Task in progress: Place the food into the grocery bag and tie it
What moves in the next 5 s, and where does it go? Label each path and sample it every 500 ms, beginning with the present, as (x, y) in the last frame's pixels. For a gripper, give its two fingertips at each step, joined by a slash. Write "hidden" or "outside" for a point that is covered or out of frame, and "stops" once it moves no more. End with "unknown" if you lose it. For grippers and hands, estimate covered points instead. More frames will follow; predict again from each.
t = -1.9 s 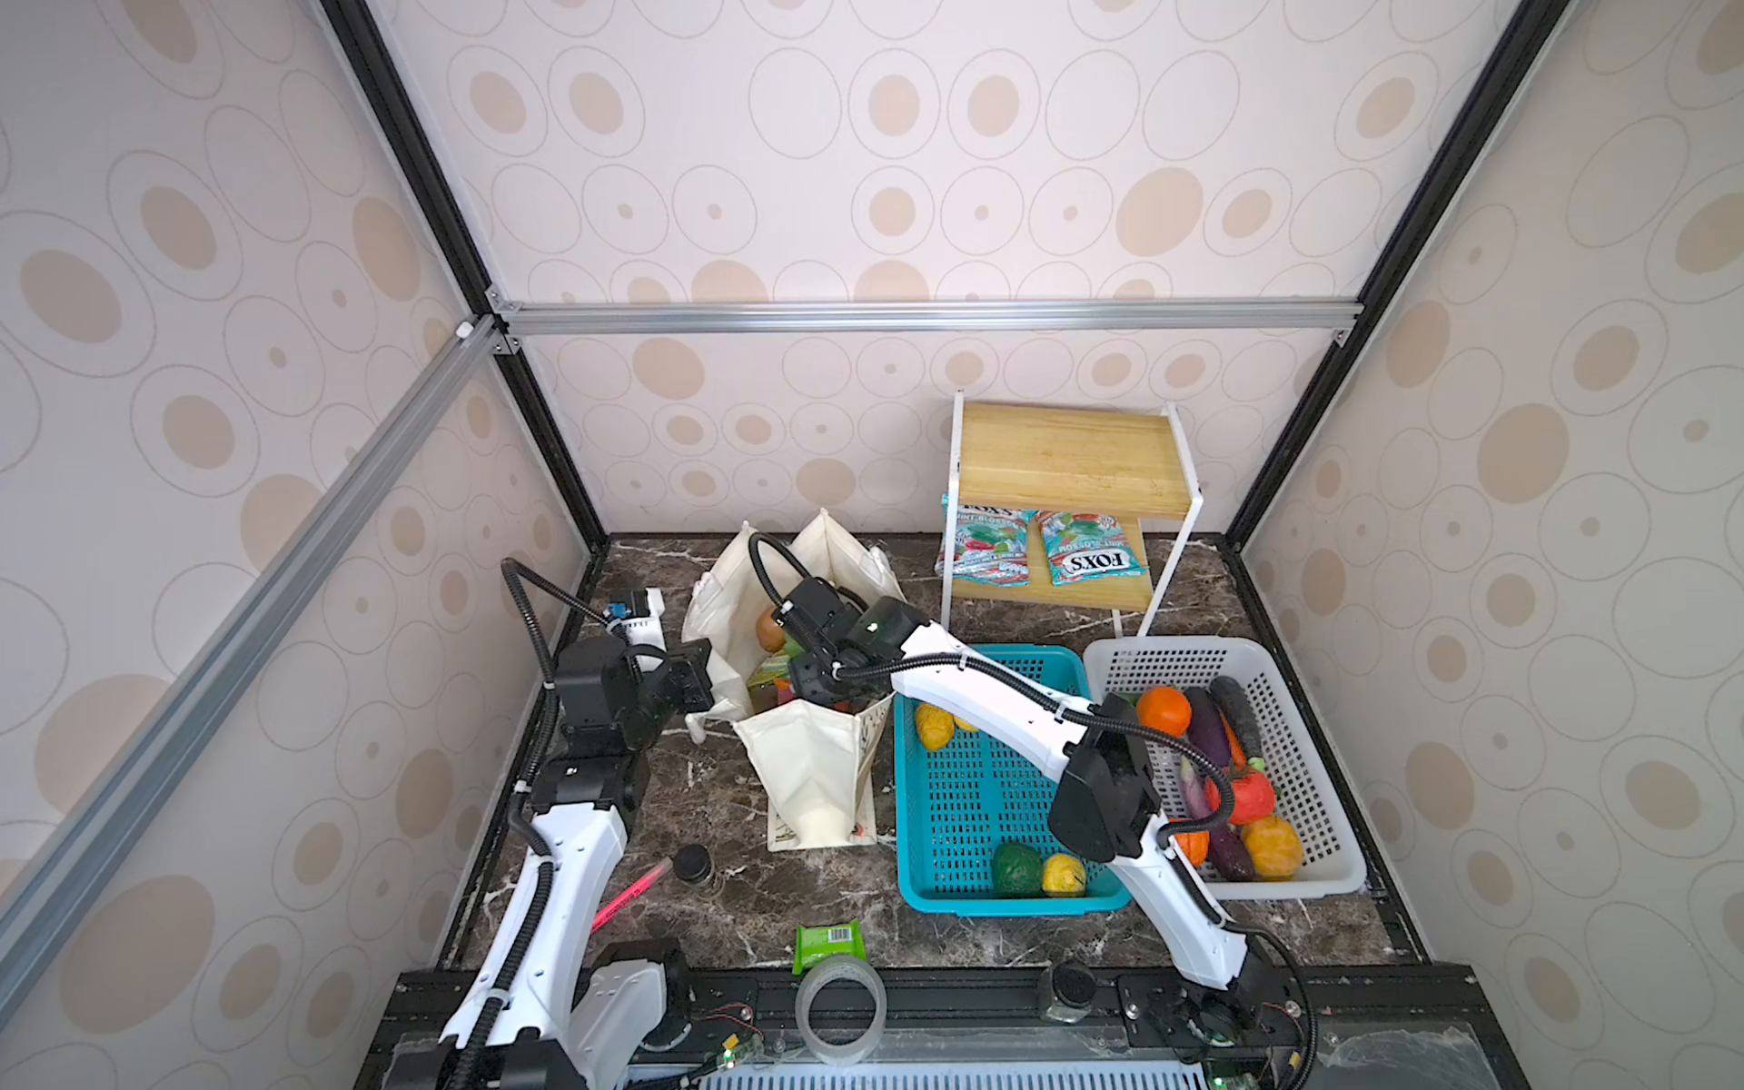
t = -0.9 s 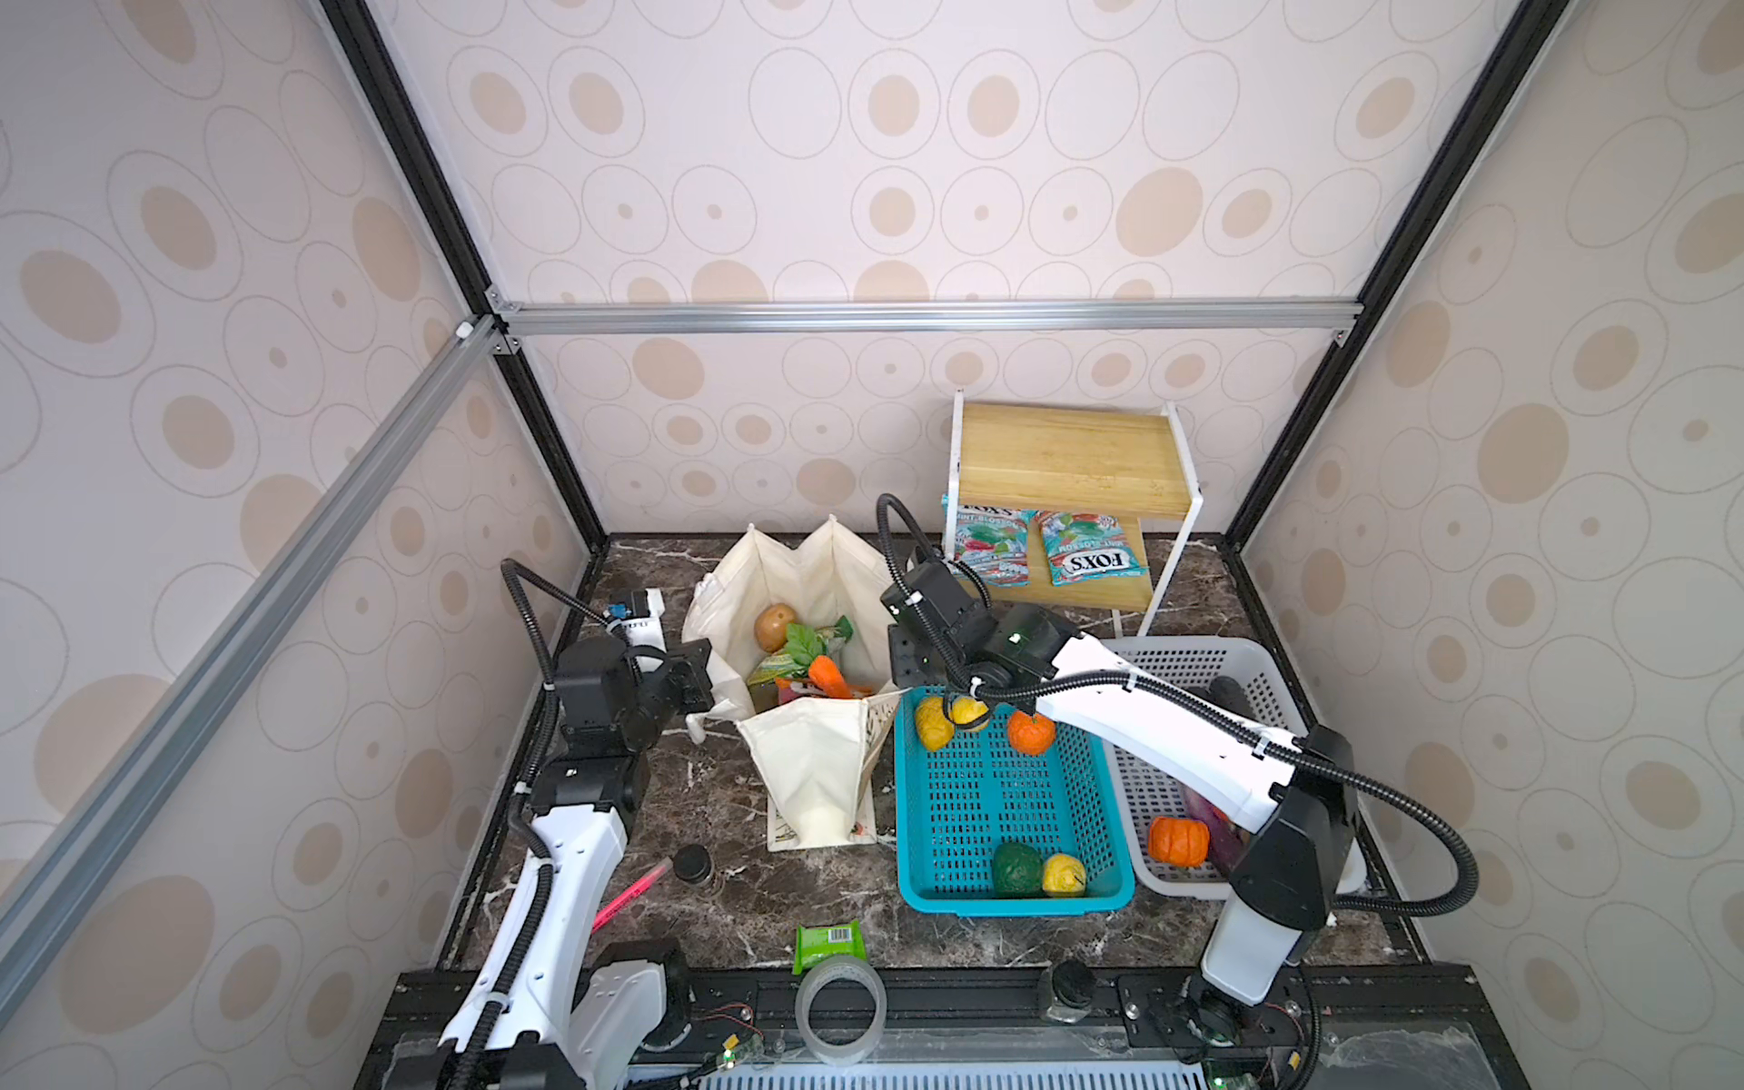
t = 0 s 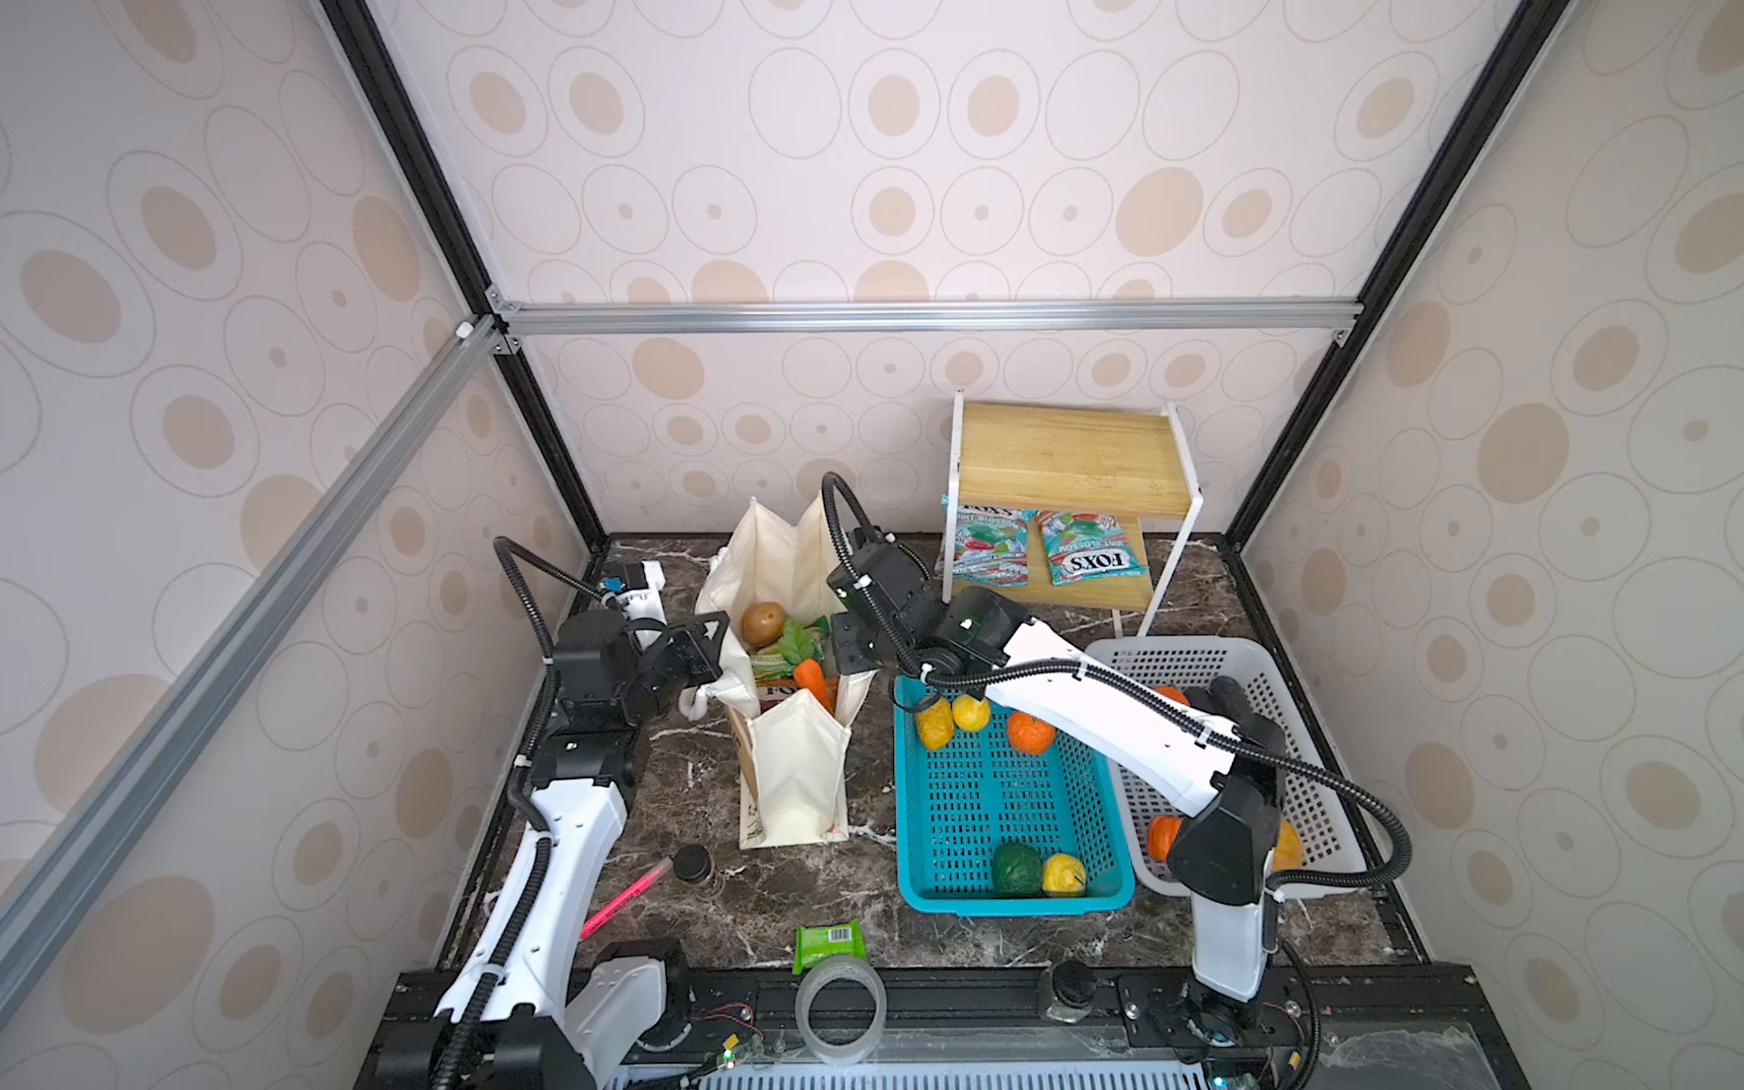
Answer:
robot's left gripper: (727, 616)/(727, 616) (671, 579)/(723, 557) (654, 660)/(656, 597) (698, 714)/(673, 657) (652, 647)/(651, 645) (633, 654)/(634, 652) (629, 661)/(630, 659) stops
robot's right gripper: (851, 628)/(852, 628) (873, 632)/(874, 632) (878, 634)/(878, 634) (880, 635)/(880, 635) (855, 637)/(904, 630) (951, 612)/(1017, 618) (915, 641)/(962, 664) (865, 640)/(885, 660) (845, 662)/(845, 662) (870, 651)/(882, 667) (819, 671)/(823, 677)

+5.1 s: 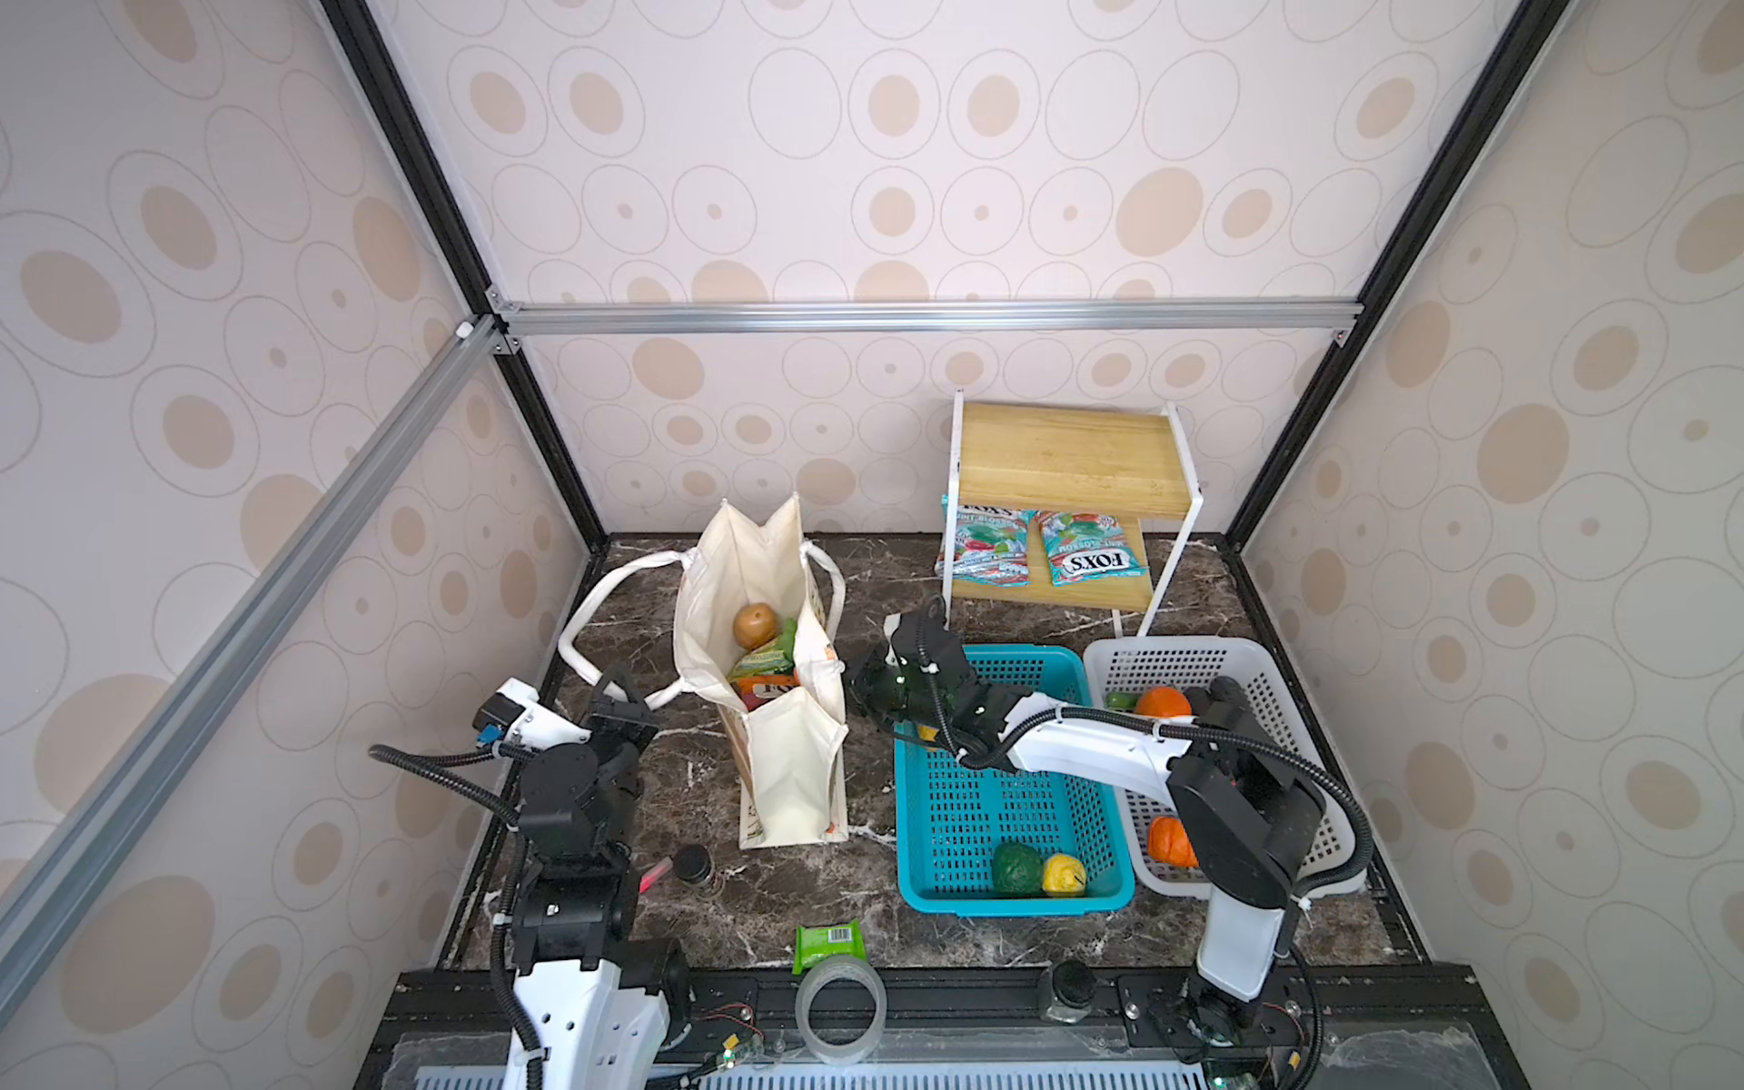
cream canvas tote bag: (768, 670) (771, 670) (779, 679) (795, 689) (799, 696) (795, 698) stops
orange carrot: hidden (815, 689) (818, 706) (824, 715) (825, 719) (822, 722) (818, 725) hidden hidden hidden (818, 722)
orange and red candy packet: (768, 692) (768, 698) (771, 706) (787, 715) (791, 719) (787, 722) stops
robot's left gripper: (621, 667)/(622, 666) (620, 656)/(621, 655) (687, 585)/(689, 585) (787, 586)/(789, 585) (773, 545)/(784, 543) (772, 550)/(786, 548) (792, 573)/(794, 573) (795, 586)/(824, 591) (757, 564)/(814, 568) (766, 555)/(804, 541) (789, 536)/(810, 525)
robot's right gripper: (818, 674)/(818, 674) (906, 637)/(906, 637) (891, 584)/(891, 584) (830, 606)/(830, 606) (815, 629)/(816, 629) (803, 636)/(803, 636) (787, 632)/(787, 632) (780, 623)/(780, 623) (779, 618)/(779, 618) (806, 610)/(806, 610) (818, 613)/(818, 613)

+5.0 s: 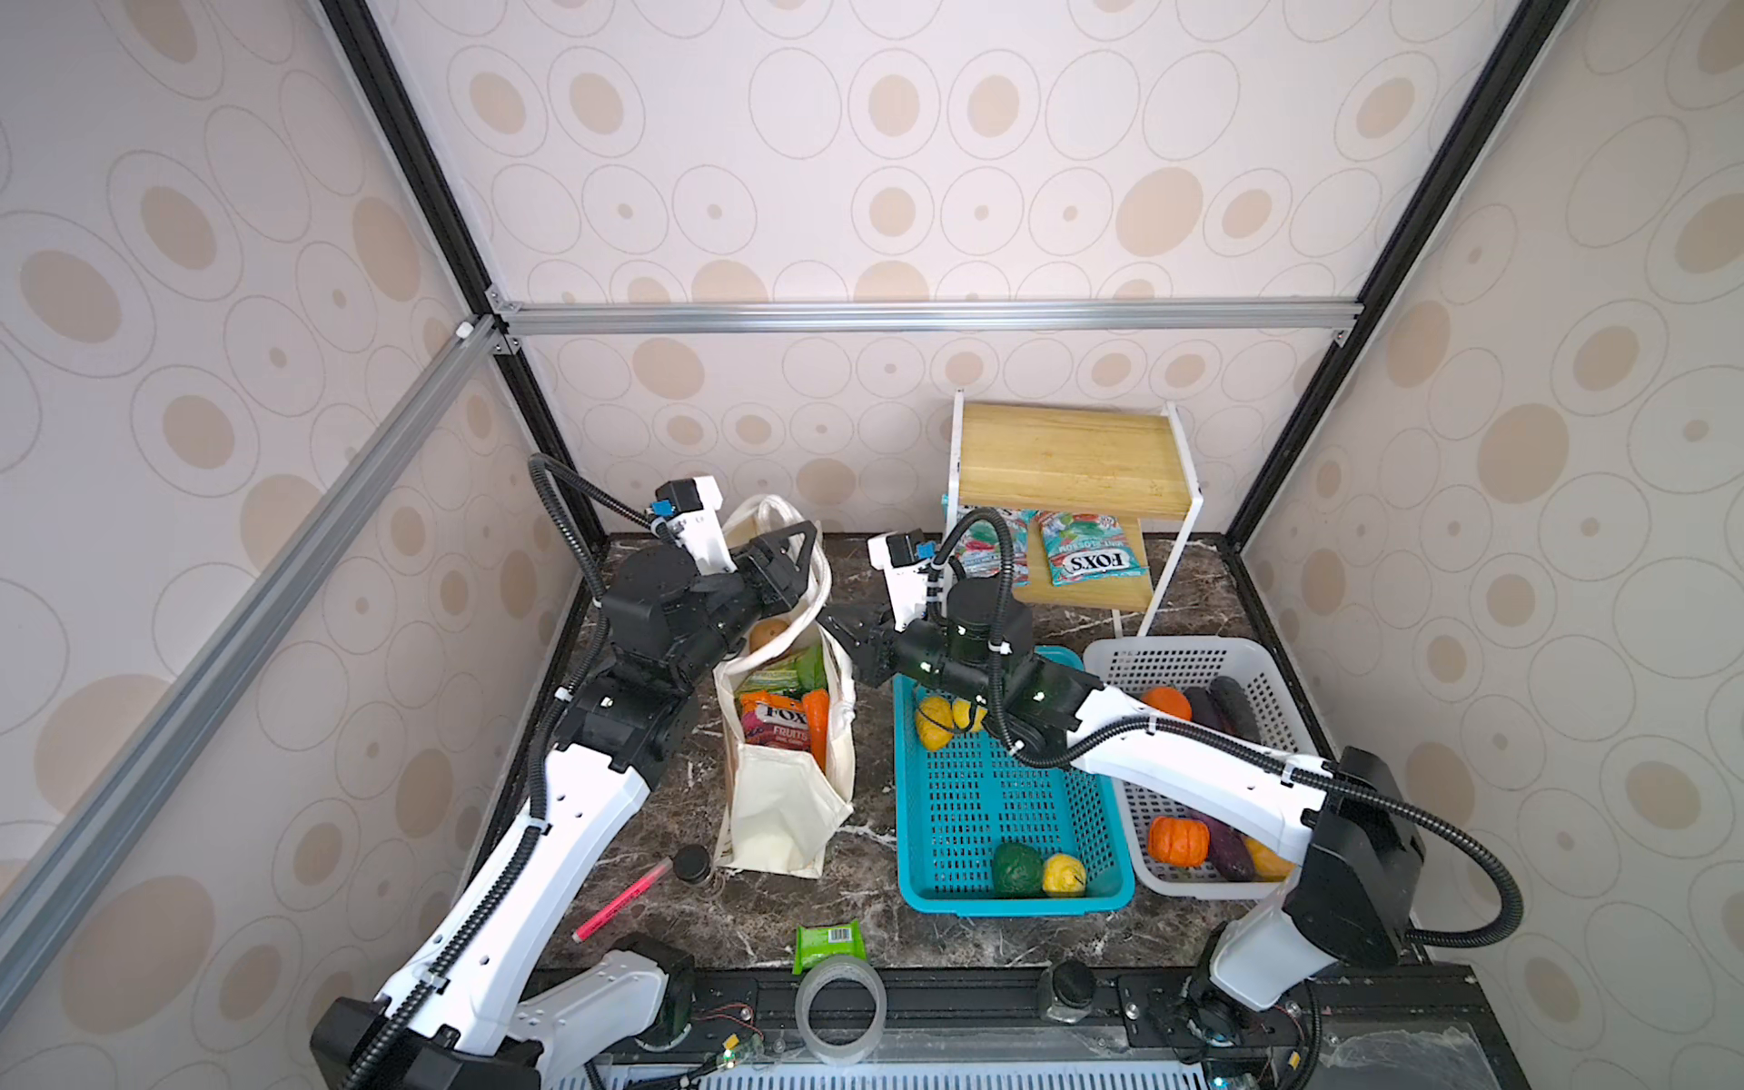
robot's left gripper: (789, 536)/(810, 525) (796, 533)/(799, 531) (798, 535)/(814, 527) (777, 529)/(792, 521) (794, 532)/(799, 529) (794, 532)/(797, 531) (788, 531)/(790, 530) (788, 569)/(789, 568) stops
robot's right gripper: (818, 613)/(818, 613) (820, 615)/(820, 615) (813, 628)/(813, 628) (817, 625)/(817, 625) (818, 627)/(818, 627) (849, 626)/(886, 608) (852, 637)/(887, 604) (824, 663)/(836, 633) (798, 679)/(804, 648) (773, 680)/(779, 652) (759, 675)/(764, 656)

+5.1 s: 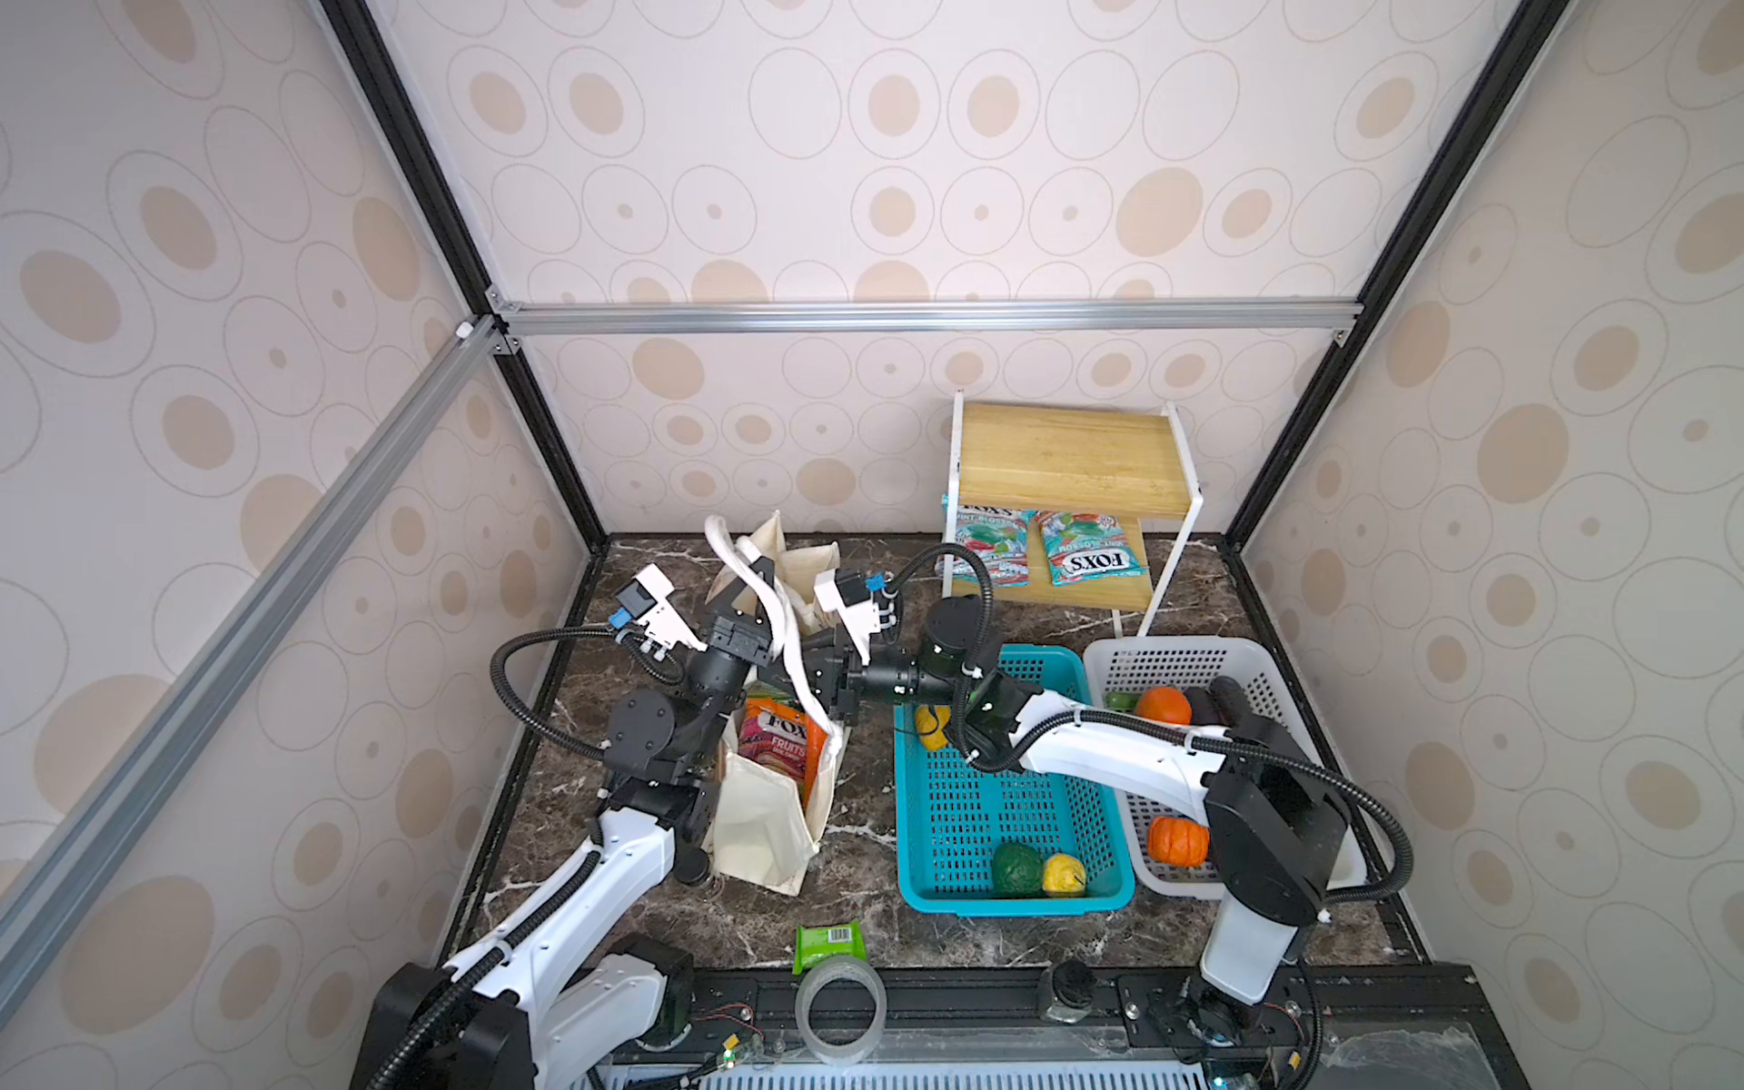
cream canvas tote bag: (777, 708) (780, 701) (783, 692) (783, 677) (777, 672) (774, 670) (774, 670) (773, 669) (771, 668) (771, 668) (762, 646)
orange carrot: (815, 749) (819, 727) (823, 708) hidden hidden hidden hidden hidden hidden hidden hidden
robot's left gripper: (774, 564)/(775, 564) (740, 587)/(742, 586) (694, 564)/(696, 563) (645, 563)/(647, 562) (623, 587)/(624, 586) (615, 580)/(616, 579) (630, 628)/(631, 627) (631, 617)/(632, 616) (640, 615)/(643, 611) stops
robot's right gripper: (760, 669)/(762, 662) (793, 646)/(794, 646) (845, 618)/(845, 618) (872, 580)/(872, 580) (883, 581)/(883, 581) (883, 569)/(883, 569) (890, 581)/(890, 581) (885, 574)/(903, 571) (863, 593)/(905, 584) (891, 667)/(939, 652) (860, 638)/(865, 636)

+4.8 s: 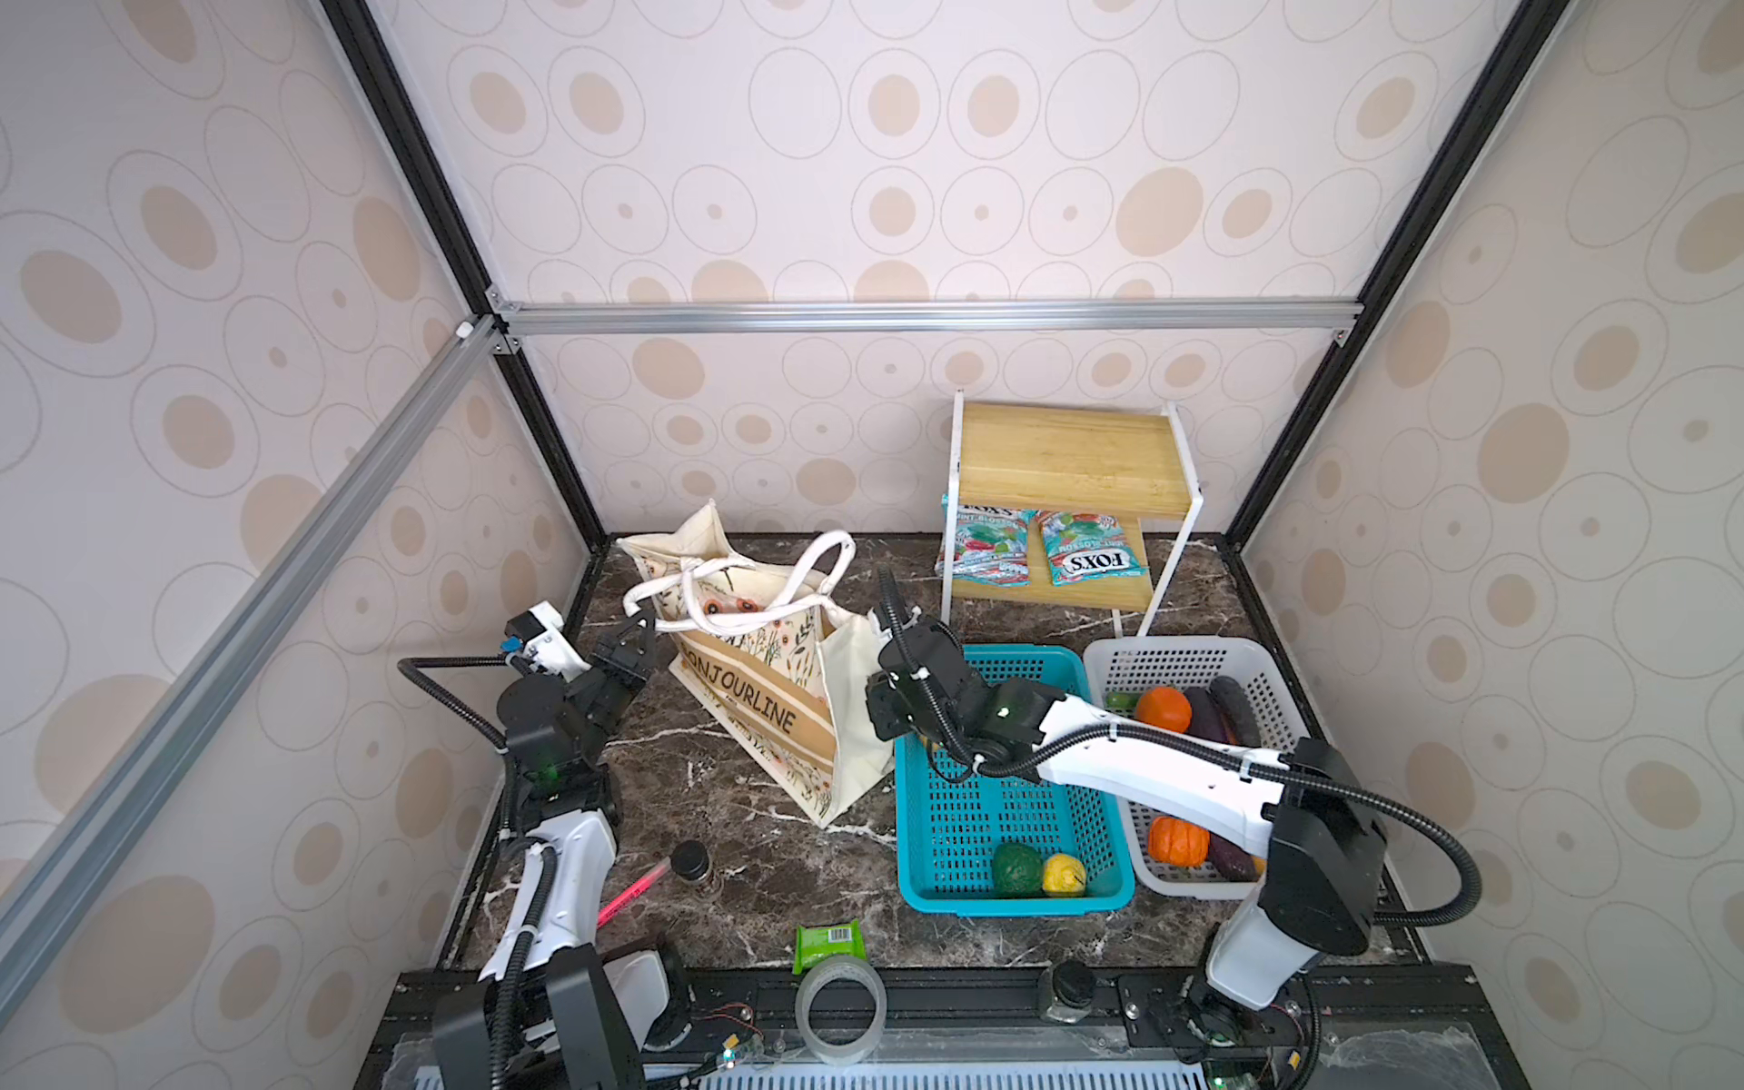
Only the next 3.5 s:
cream canvas tote bag: (771, 668) (749, 613) stops
robot's left gripper: (648, 616)/(649, 613) (673, 613)/(675, 608) (672, 618)/(687, 594) (619, 630)/(665, 599) (619, 707)/(677, 669) (609, 729)/(679, 700) (638, 707)/(708, 691) (653, 694)/(721, 684)
robot's right gripper: (871, 680)/(884, 675) (860, 591)/(870, 587) (846, 576)/(875, 561) (842, 591)/(913, 555) (1118, 637)/(1202, 636) (1146, 705)/(1222, 715) (1143, 696)/(1214, 709) (1123, 684)/(1191, 691)

